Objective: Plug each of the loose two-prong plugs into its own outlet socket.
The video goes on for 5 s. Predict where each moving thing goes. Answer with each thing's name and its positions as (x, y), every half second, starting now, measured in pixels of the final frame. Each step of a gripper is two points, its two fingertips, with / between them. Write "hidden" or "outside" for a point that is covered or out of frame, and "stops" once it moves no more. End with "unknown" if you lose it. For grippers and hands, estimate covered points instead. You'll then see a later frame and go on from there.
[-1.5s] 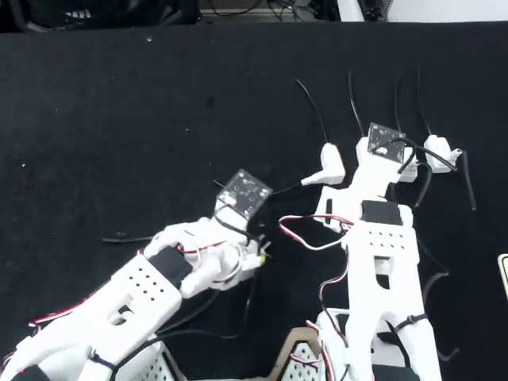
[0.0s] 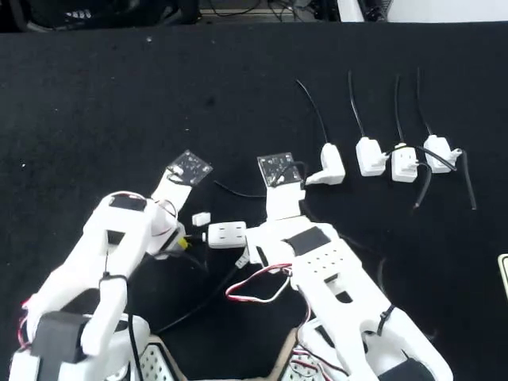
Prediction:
white outlet socket with black cord: (225, 235) (218, 226) (202, 214) (195, 217) (195, 221) (195, 225) (199, 235) (199, 236) (195, 234) (192, 227) (189, 220)
left gripper: (187, 244)/(179, 237) (181, 237)/(174, 229) (152, 234)/(140, 229) (139, 236)/(119, 236) (170, 227)/(150, 229) (202, 218)/(181, 222) (212, 227)/(189, 229) (230, 230)/(197, 232) (217, 233)/(183, 235) (198, 239)/(162, 239) (180, 246)/(141, 244)
right gripper: (263, 244)/(281, 240) (262, 245)/(281, 241) (261, 246)/(281, 242) (266, 244)/(285, 241) (278, 240)/(296, 238) (290, 237)/(307, 235) (290, 237)/(307, 235) (291, 237)/(308, 235) (287, 238)/(304, 236) (277, 241)/(295, 239) (267, 245)/(286, 241)

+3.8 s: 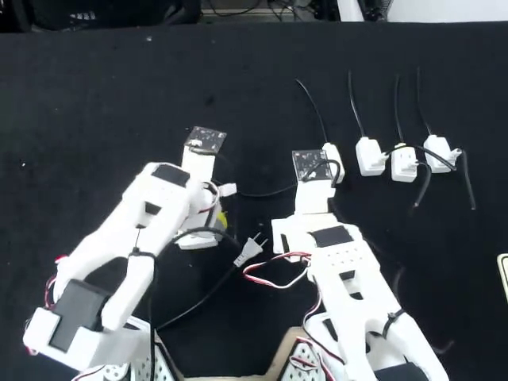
white outlet socket with black cord: (196, 237) (193, 229) (190, 222) (187, 216) (184, 214) stops
left gripper: (225, 230)/(191, 233) (206, 237)/(170, 238) (187, 243)/(149, 242) (167, 245)/(129, 243) (149, 229)/(114, 234) (157, 228)/(116, 238) stops
right gripper: (291, 237)/(308, 235) (281, 240)/(299, 238) (271, 243)/(290, 240) (259, 248)/(278, 243) (240, 257)/(261, 248) (242, 258)/(264, 251) (250, 260)/(268, 254) (244, 258)/(262, 255) (242, 254)/(257, 254) (262, 227)/(275, 224) (286, 194)/(293, 185)

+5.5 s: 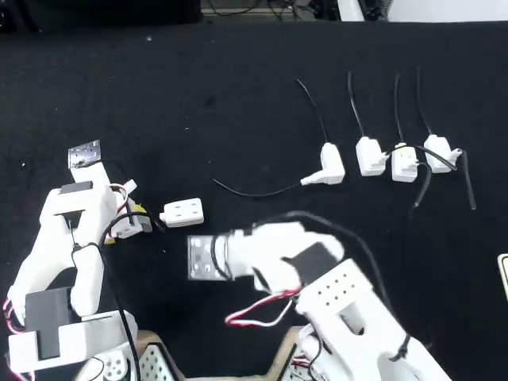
left gripper: (152, 229)/(111, 241) (152, 229)/(111, 241) (152, 229)/(111, 241) (152, 229)/(111, 241) (152, 229)/(111, 241) (152, 229)/(111, 241) (152, 229)/(111, 241) (151, 229)/(111, 241) (150, 228)/(110, 240) (146, 213)/(107, 223) (155, 204)/(115, 212)
right gripper: (260, 255)/(261, 242) (251, 273)/(256, 261) (253, 275)/(258, 263) (256, 276)/(261, 264) (258, 278)/(264, 266) (255, 275)/(262, 264) (248, 268)/(256, 258) (243, 268)/(251, 258) (245, 258)/(253, 248) (227, 244)/(235, 233) (200, 248)/(206, 237)

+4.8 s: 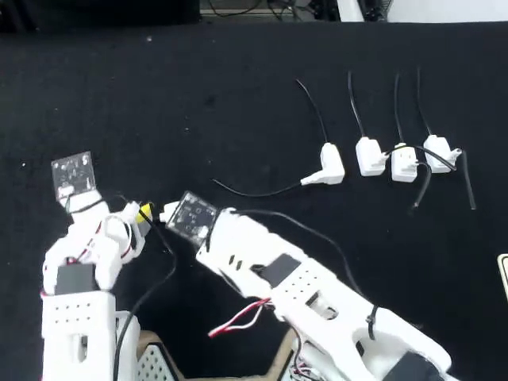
white two-prong plug with black cord: hidden hidden hidden (192, 243) (195, 245) (196, 246) (197, 247) (202, 241) (207, 224) (193, 212) (186, 206)
left gripper: (150, 204)/(111, 213) (163, 204)/(121, 210) (171, 206)/(129, 209) (178, 207)/(137, 207) (183, 207)/(142, 205) (186, 212)/(145, 210) (185, 211)/(144, 209) (172, 207)/(131, 209) (155, 203)/(115, 211) (134, 202)/(94, 218) (121, 202)/(83, 222)
right gripper: (206, 247)/(213, 236) (190, 251)/(197, 240) (193, 250)/(199, 239) (195, 250)/(201, 239) (197, 251)/(203, 239) (197, 251)/(203, 240) (197, 251)/(203, 240) (200, 246)/(206, 235) (204, 230)/(213, 220) (191, 216)/(201, 207) (182, 208)/(193, 201)

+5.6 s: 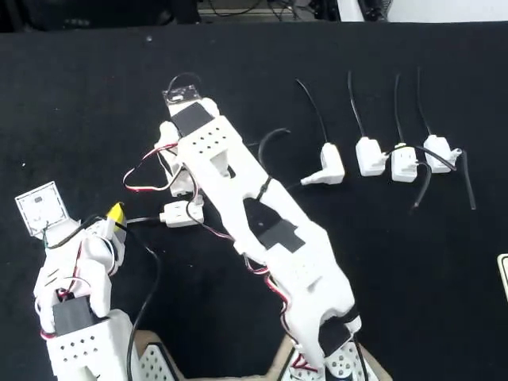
white outlet socket with black cord: (183, 213) (183, 213) (183, 213) (183, 214) (183, 214) (182, 214) (182, 213) (182, 212) (181, 212) (197, 196) (284, 145)
left gripper: (121, 202)/(83, 222) (121, 202)/(83, 222) (121, 202)/(83, 222) (120, 202)/(81, 222) (114, 203)/(76, 224) (105, 205)/(67, 227) (95, 206)/(58, 230) (85, 208)/(49, 233) (73, 210)/(39, 238) (73, 209)/(40, 238) (79, 207)/(44, 236)
right gripper: (183, 201)/(196, 196) (181, 203)/(193, 198) (179, 204)/(192, 200) (180, 206)/(193, 201) (181, 208)/(193, 203) (181, 208)/(193, 202) (182, 208)/(192, 201) (183, 208)/(191, 199) (183, 216)/(186, 204) (197, 200)/(203, 190) (280, 149)/(294, 146)

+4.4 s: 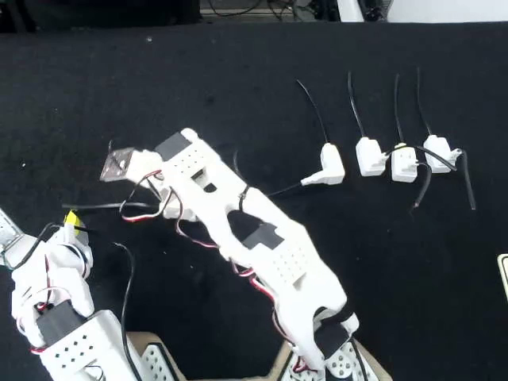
white outlet socket with black cord: (179, 206) (267, 155) (290, 152) (296, 155) stops
left gripper: (72, 210)/(39, 238) (78, 208)/(43, 236) (79, 207)/(44, 236) (79, 207)/(44, 236) (74, 211)/(45, 235) (68, 215)/(46, 234) (82, 221)/(66, 233) (110, 228)/(100, 231) (124, 239)/(116, 237) (127, 243)/(119, 241) (128, 242)/(120, 240)
right gripper: (180, 210)/(185, 198) (264, 159)/(276, 155) (286, 154)/(299, 152) (291, 158)/(305, 157) (301, 152)/(322, 149) (312, 143)/(341, 138) (328, 166)/(355, 162) (349, 211)/(366, 210) (353, 238)/(363, 238) (350, 245)/(357, 245) (349, 245)/(357, 245)

